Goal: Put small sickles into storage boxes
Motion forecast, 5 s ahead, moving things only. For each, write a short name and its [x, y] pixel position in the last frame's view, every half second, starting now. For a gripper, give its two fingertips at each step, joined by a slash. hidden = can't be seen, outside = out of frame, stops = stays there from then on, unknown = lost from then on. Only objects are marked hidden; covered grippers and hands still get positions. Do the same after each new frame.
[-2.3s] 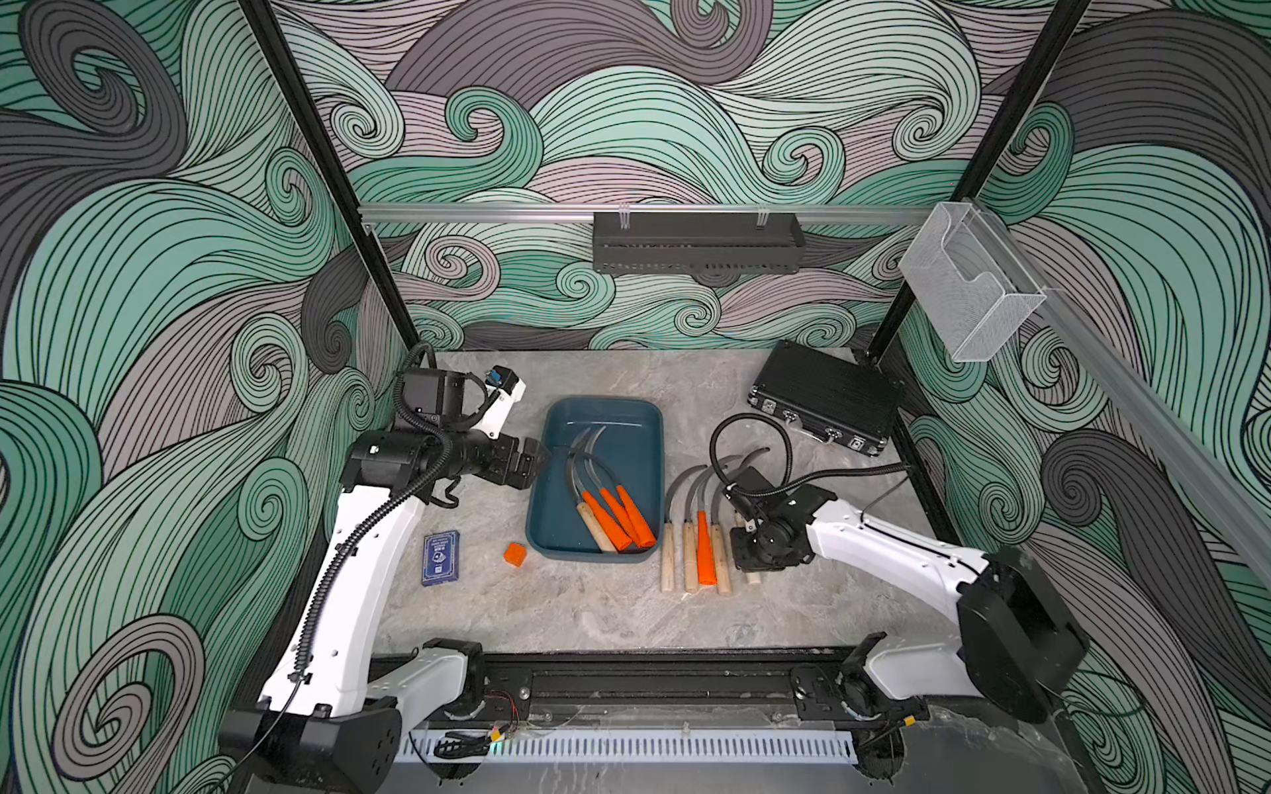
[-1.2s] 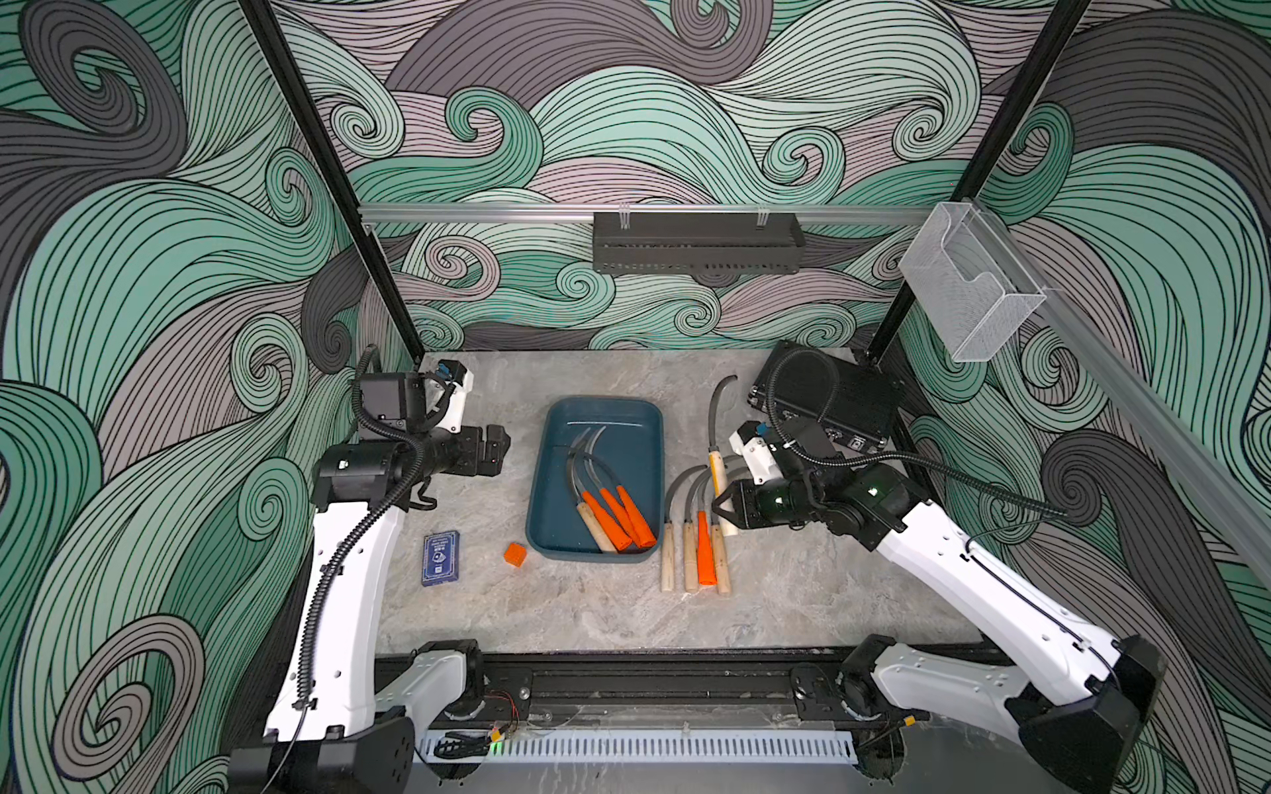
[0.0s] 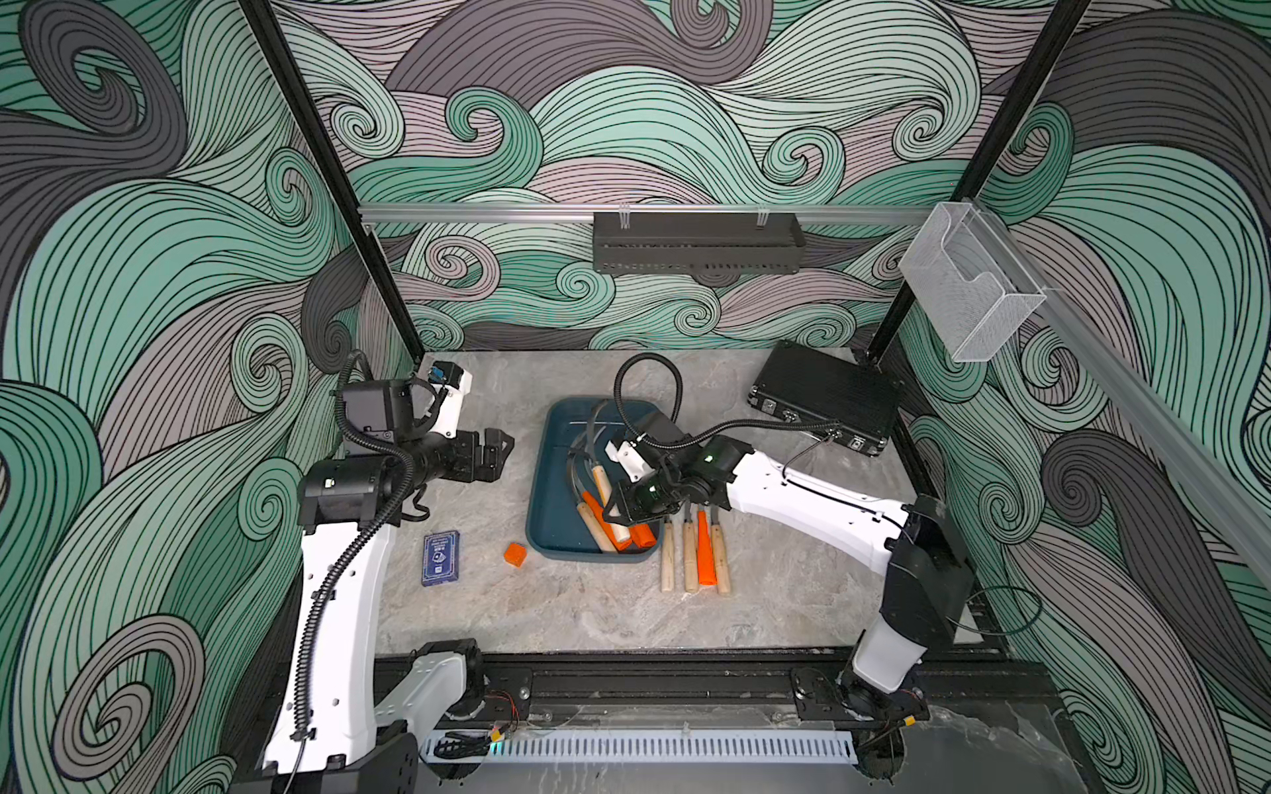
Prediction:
robot's right gripper: [606, 517]/[616, 515] [602, 524]/[612, 522] [604, 526]/[614, 523] [605, 524]/[615, 522] [608, 526]/[618, 524] [605, 528]/[620, 524] [603, 520]/[620, 515] [619, 490]/[648, 479] [663, 475]/[708, 464] [675, 495]/[718, 486] [692, 510]/[728, 502]

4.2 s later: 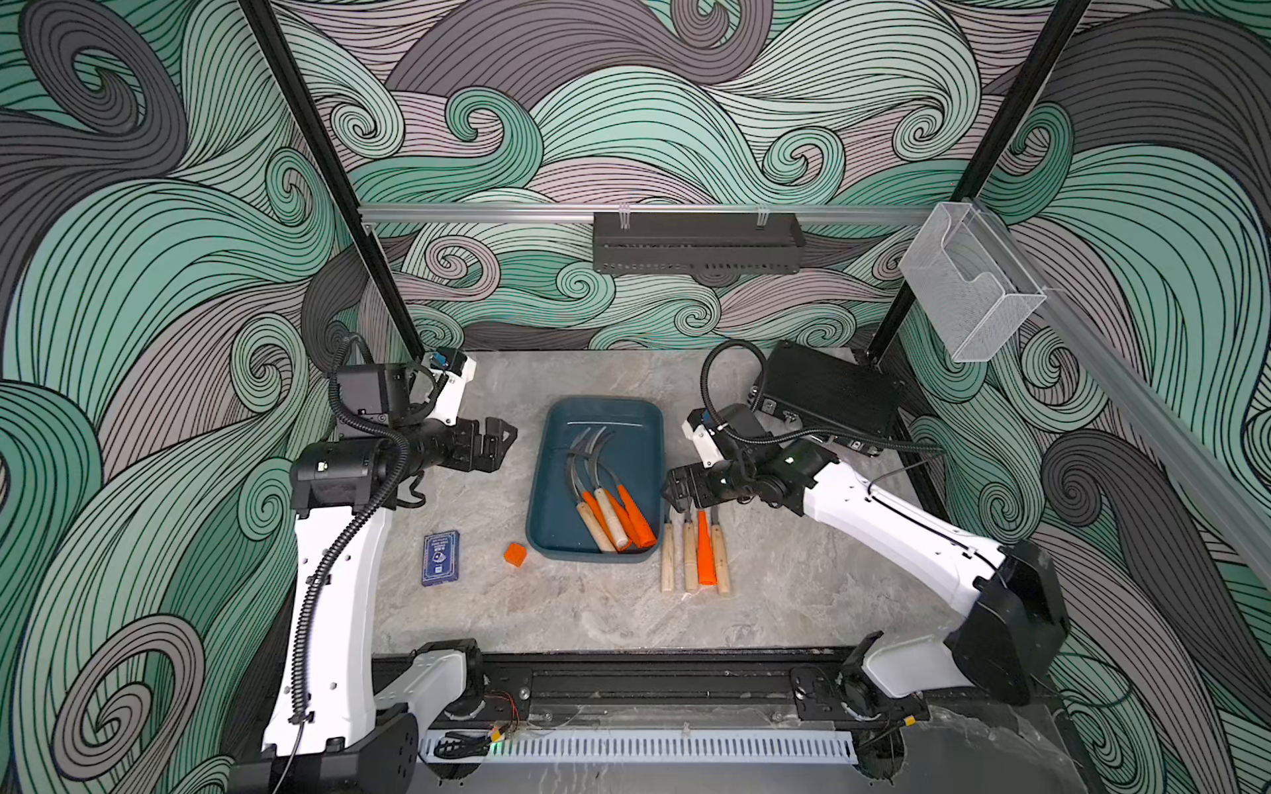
robot's right gripper: [664, 492]/[707, 481] [680, 506]/[722, 496] [702, 515]/[736, 509] [725, 544]/[753, 541] [725, 559]/[747, 558] [717, 564]/[737, 562] stops

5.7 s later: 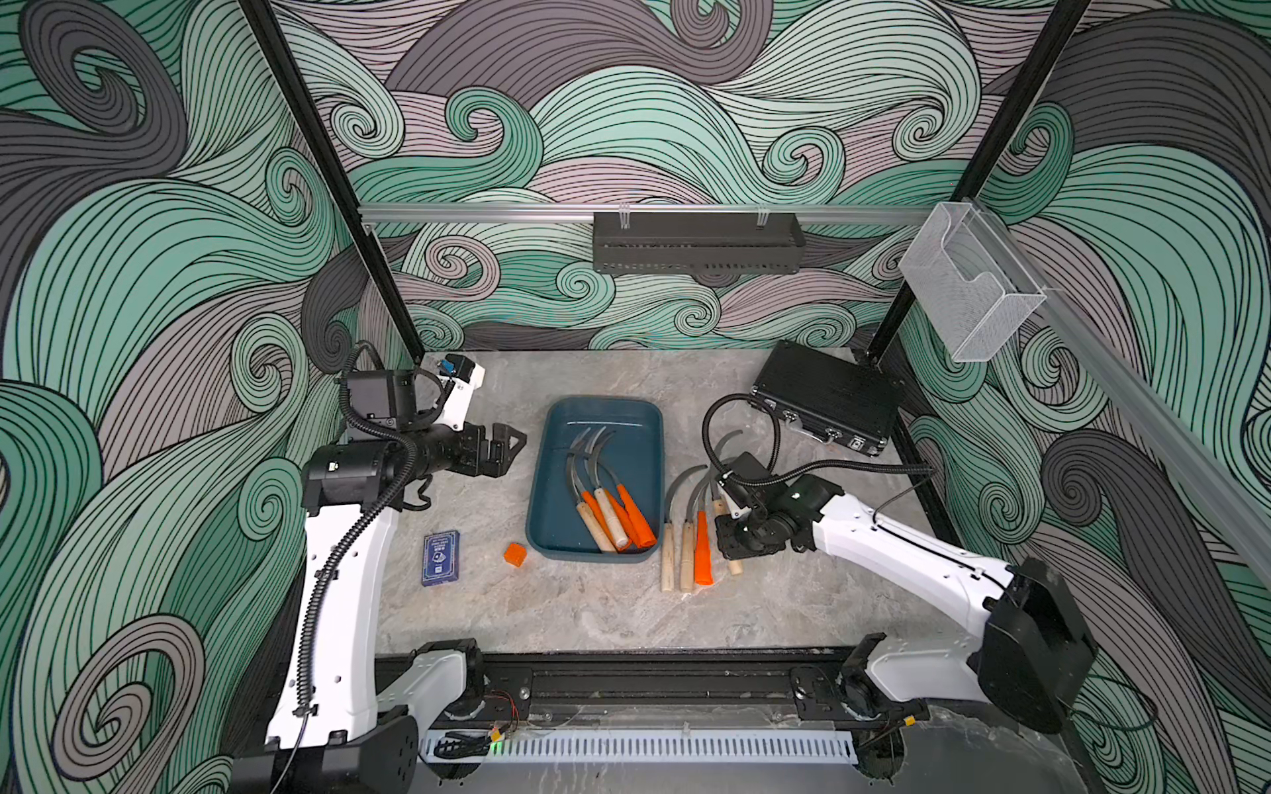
wooden-handled sickle: [723, 504] [706, 489] [687, 476] [668, 464] [640, 464] [612, 474] [595, 486] [589, 490] stops
robot's right gripper: [721, 546]/[732, 544] [703, 526]/[712, 523] [693, 522]/[701, 519] [671, 509]/[678, 507] [638, 506]/[646, 504] [608, 512]/[616, 510] [596, 519]/[606, 516] [589, 521]/[598, 519] stops

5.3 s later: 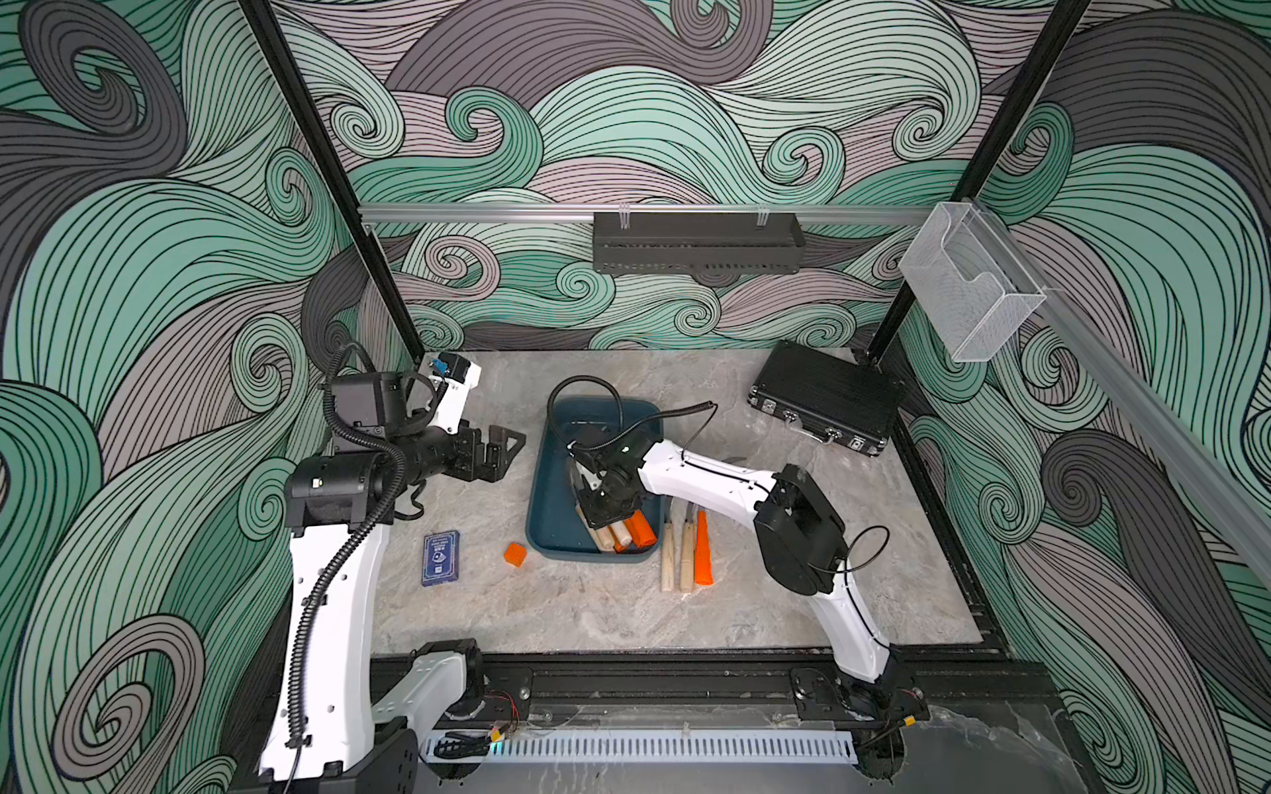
robot's right gripper: [590, 523]/[605, 518] [607, 494]/[623, 487] [654, 472]/[703, 452] [699, 468]/[750, 460] [711, 498]/[749, 492] [709, 527]/[739, 523] [706, 544]/[730, 542] [681, 566]/[700, 562] stops

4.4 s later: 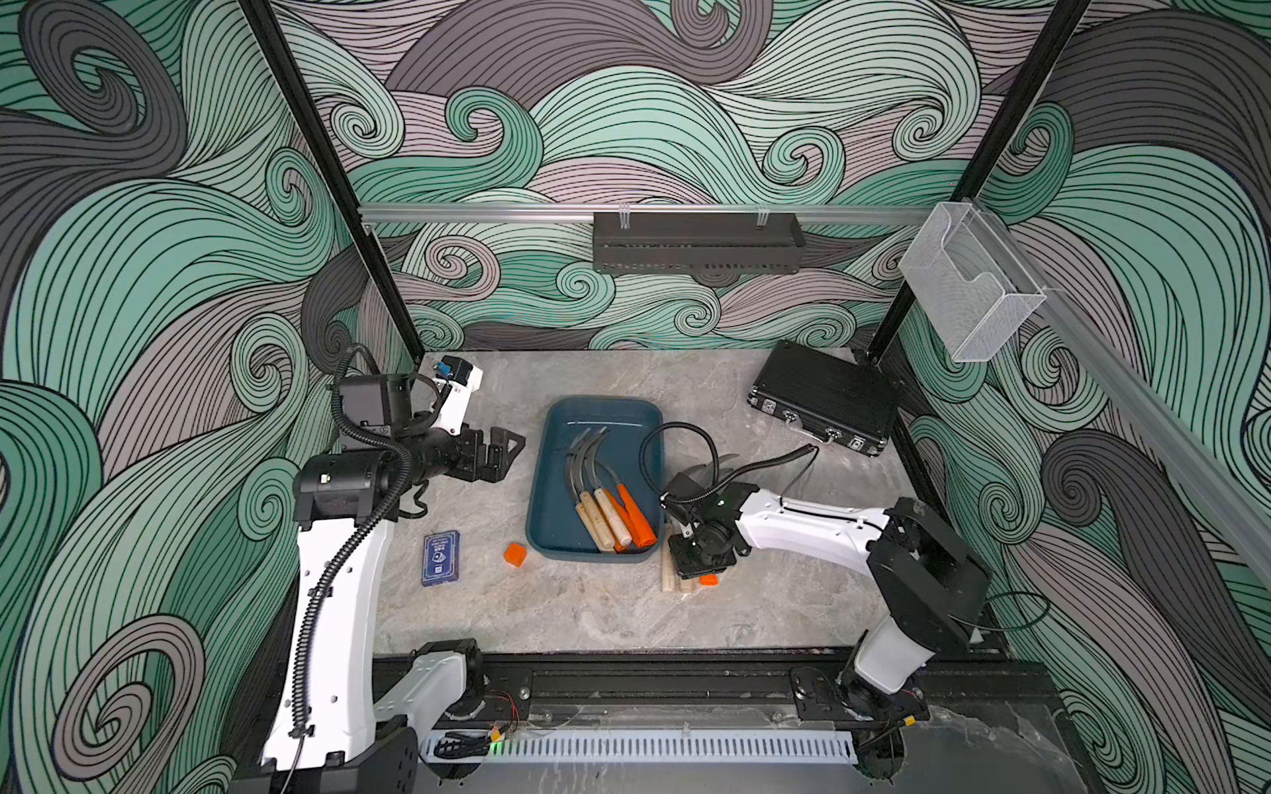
wooden-handled sickle: [691, 524] [693, 524] [693, 524] [693, 521] [693, 519] [704, 496] [709, 470] [693, 460] [663, 463] [630, 469] [598, 474]
robot's right gripper: [679, 572]/[695, 569] [685, 573]/[700, 570] [686, 573]/[702, 570] [690, 572]/[701, 570] [690, 567]/[701, 565] [701, 544]/[712, 543] [711, 519]/[721, 517] [694, 513]/[702, 511] [677, 512]/[685, 510] [632, 523]/[641, 521] [596, 513]/[606, 511]

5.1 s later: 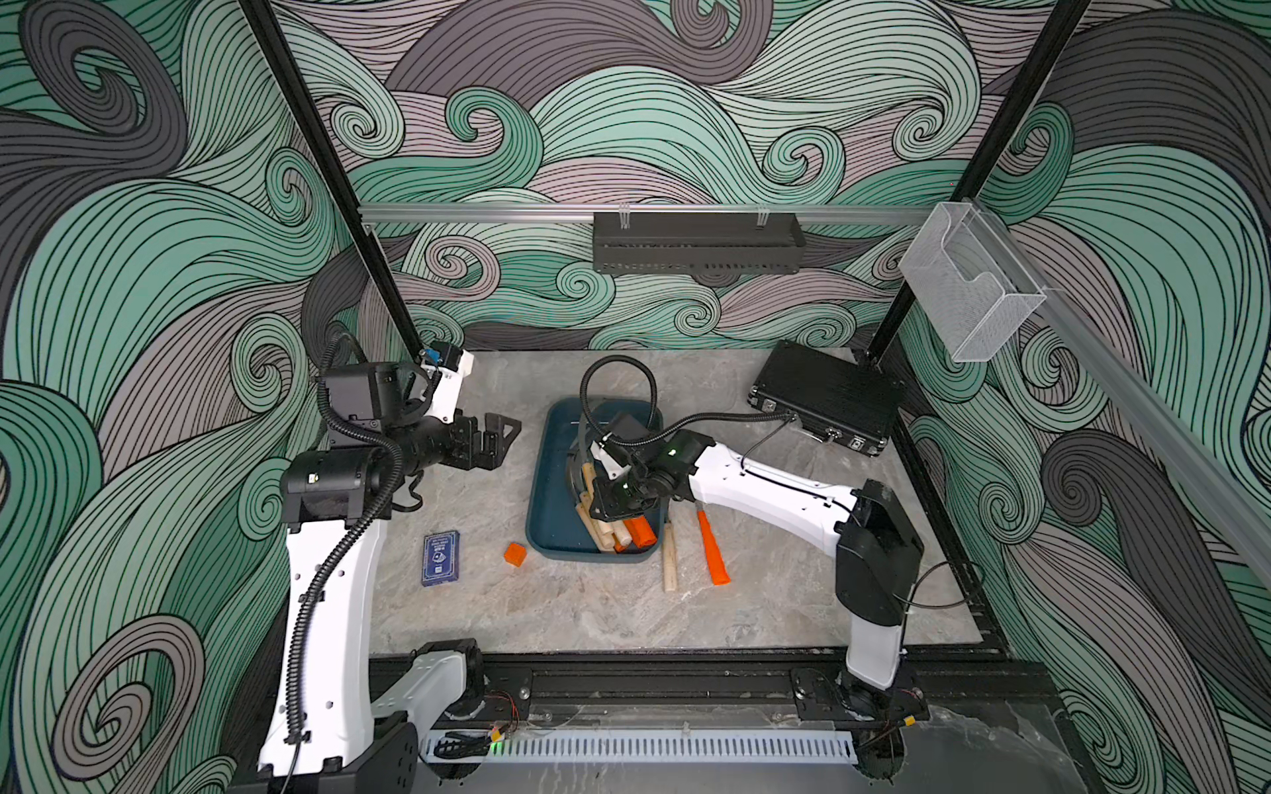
wooden-handled sickle: [592, 474] [580, 480] [578, 486] [576, 489] stops
robot's right gripper: [593, 513]/[604, 511] [583, 514]/[593, 512] [585, 520]/[595, 518] [585, 525]/[595, 523] [586, 534]/[601, 531] [587, 527]/[603, 522] [637, 473]/[659, 465] [698, 503]/[747, 491] [707, 538]/[741, 527] [704, 555]/[735, 546] [705, 561]/[733, 553]

